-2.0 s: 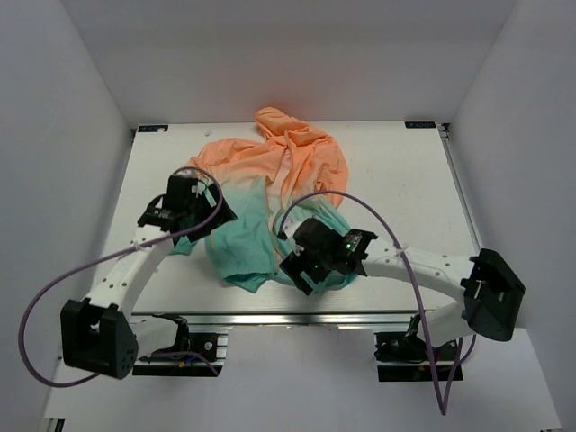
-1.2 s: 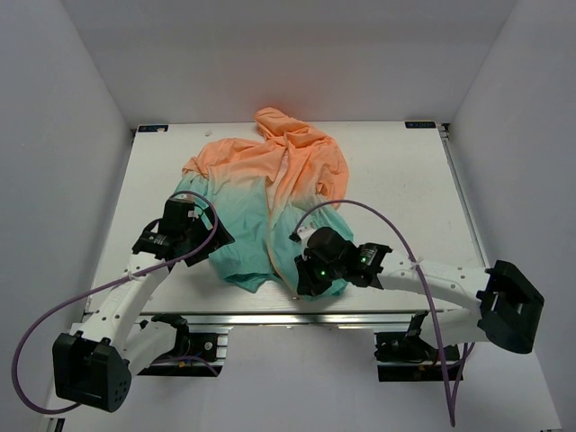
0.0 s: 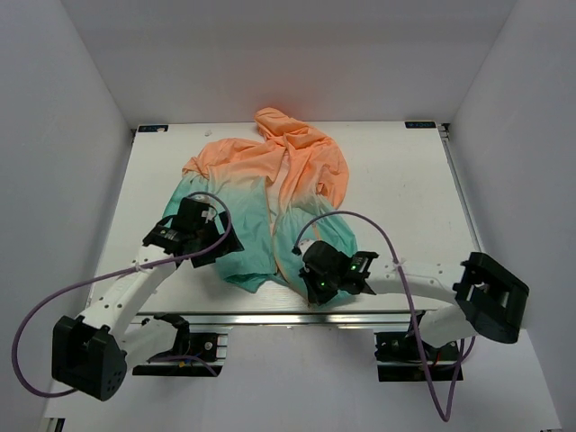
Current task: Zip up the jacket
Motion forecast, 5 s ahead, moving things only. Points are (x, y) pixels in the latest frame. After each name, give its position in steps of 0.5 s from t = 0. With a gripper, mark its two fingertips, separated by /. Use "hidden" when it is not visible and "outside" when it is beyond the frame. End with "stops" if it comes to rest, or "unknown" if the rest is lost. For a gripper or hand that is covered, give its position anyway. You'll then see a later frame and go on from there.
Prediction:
robot's left gripper: (216, 259)/(242, 248) (249, 264)/(277, 262) (254, 270)/(278, 267) (257, 272)/(272, 271) (261, 266)/(273, 265) (264, 266)/(273, 266) (266, 262)/(276, 262) (262, 266)/(280, 265) (265, 268)/(275, 268) (268, 263)/(268, 263) (258, 255)/(260, 255)
robot's right gripper: (310, 299)/(310, 299) (325, 266)/(325, 266) (330, 276)/(330, 276) (331, 277)/(331, 277) (332, 279)/(332, 279) (333, 280)/(333, 280) (333, 281)/(333, 281) (334, 281)/(334, 281) (334, 280)/(334, 280) (340, 278)/(340, 278) (343, 276)/(343, 276)

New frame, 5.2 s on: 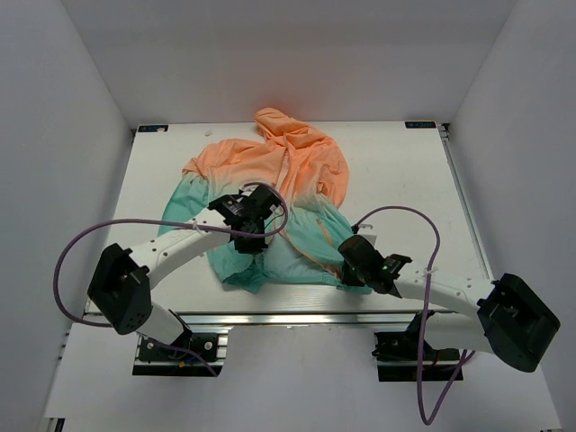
robot's left gripper: (253, 252)/(256, 251) (259, 266)/(259, 266) (257, 287)/(267, 287) (256, 289)/(269, 289) (255, 292)/(269, 293) (275, 295)/(275, 295) (283, 244)/(283, 244) (279, 246)/(279, 246) (283, 252)/(283, 252) stops
robot's right gripper: (344, 276)/(344, 276) (337, 277)/(337, 277) (330, 276)/(330, 276) (332, 275)/(332, 275) (336, 273)/(336, 273) (338, 273)/(338, 273) (313, 258)/(313, 258) (308, 251)/(308, 251) (301, 266)/(301, 266) (293, 248)/(293, 248) (298, 238)/(298, 238)

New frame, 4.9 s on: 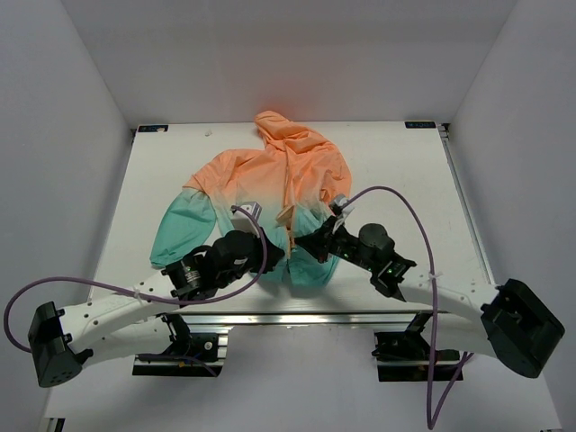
robot's left gripper: (283, 251)/(283, 251) (280, 246)/(280, 246) (289, 241)/(289, 241) (291, 246)/(291, 246) (287, 241)/(287, 241) (290, 240)/(290, 240) stops
robot's right gripper: (296, 238)/(296, 238) (306, 245)/(306, 245) (300, 243)/(300, 243) (304, 232)/(304, 232) (307, 246)/(307, 246) (305, 250)/(305, 250) (306, 245)/(306, 245) (306, 247)/(306, 247) (306, 244)/(306, 244) (305, 243)/(305, 243) (307, 239)/(307, 239)

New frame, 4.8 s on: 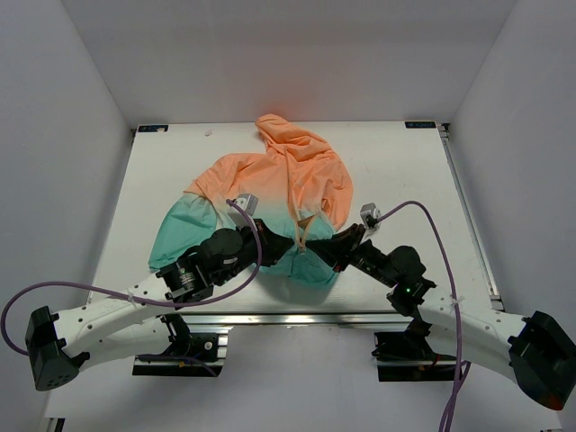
robot's left gripper: (292, 240)/(292, 240) (294, 244)/(294, 244) (296, 247)/(296, 247) (297, 257)/(297, 257) (300, 272)/(300, 272) (300, 286)/(300, 286) stops
robot's right gripper: (307, 240)/(307, 240) (308, 239)/(308, 239) (308, 238)/(308, 238) (310, 241)/(310, 241) (309, 253)/(311, 253) (311, 264)/(330, 253) (304, 300)/(321, 274) (307, 306)/(318, 282) (307, 295)/(310, 289) (308, 295)/(309, 294) (310, 293)/(310, 293)

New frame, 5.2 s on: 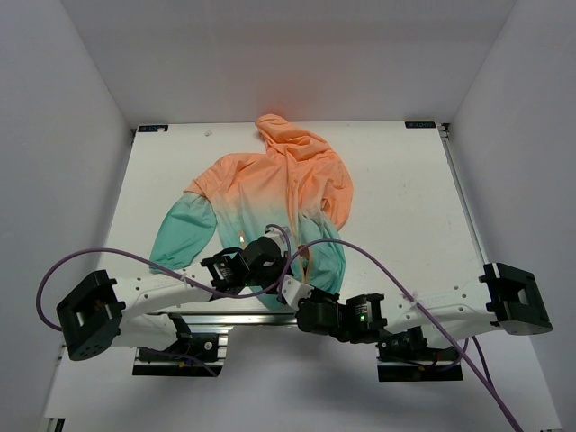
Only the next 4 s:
orange and teal hooded jacket: (268, 214) (268, 214) (268, 214) (268, 215) (270, 219) (274, 225) stops
robot's left gripper: (300, 289)/(300, 289) (300, 290)/(300, 290) (301, 283)/(301, 283) (299, 285)/(299, 285) (273, 311)/(273, 311) (261, 329)/(261, 329) (261, 326)/(261, 326) (248, 283)/(277, 277) (183, 201)/(209, 184)
robot's right gripper: (310, 294)/(310, 294) (308, 290)/(308, 290) (310, 280)/(310, 280) (312, 262)/(312, 262) (315, 213)/(315, 213) (321, 136)/(321, 136) (323, 124)/(323, 124) (315, 140)/(339, 132) (366, 169)/(395, 174)

